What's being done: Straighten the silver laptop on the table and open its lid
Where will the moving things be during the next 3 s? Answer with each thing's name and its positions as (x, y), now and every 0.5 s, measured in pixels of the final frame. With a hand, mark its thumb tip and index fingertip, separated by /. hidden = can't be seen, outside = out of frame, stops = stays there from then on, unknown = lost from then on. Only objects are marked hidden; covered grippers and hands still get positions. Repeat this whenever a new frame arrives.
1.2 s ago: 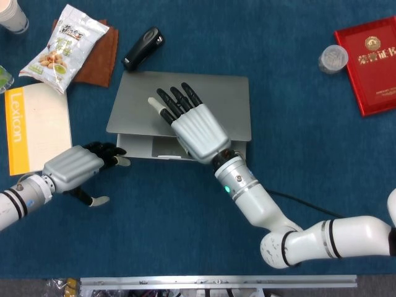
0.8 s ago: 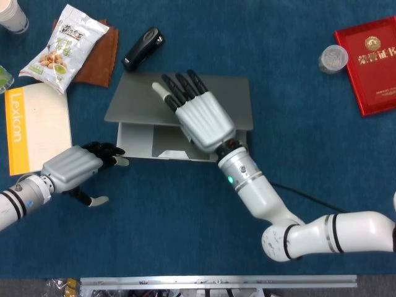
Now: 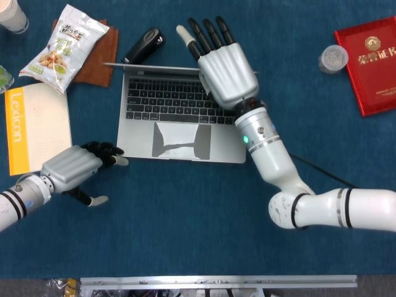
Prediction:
silver laptop: (182, 113) (182, 102) (183, 90) stops
left robot hand: (107, 198)/(127, 162) (107, 197)/(127, 161) (107, 197)/(126, 161) (104, 193)/(122, 156) (83, 168)/(97, 127) (17, 145)/(10, 97) outside
right robot hand: (201, 72)/(178, 27) (211, 54)/(192, 6) (228, 35)/(213, 0) (225, 37)/(210, 0) (247, 48)/(228, 0) (346, 85)/(345, 30) outside

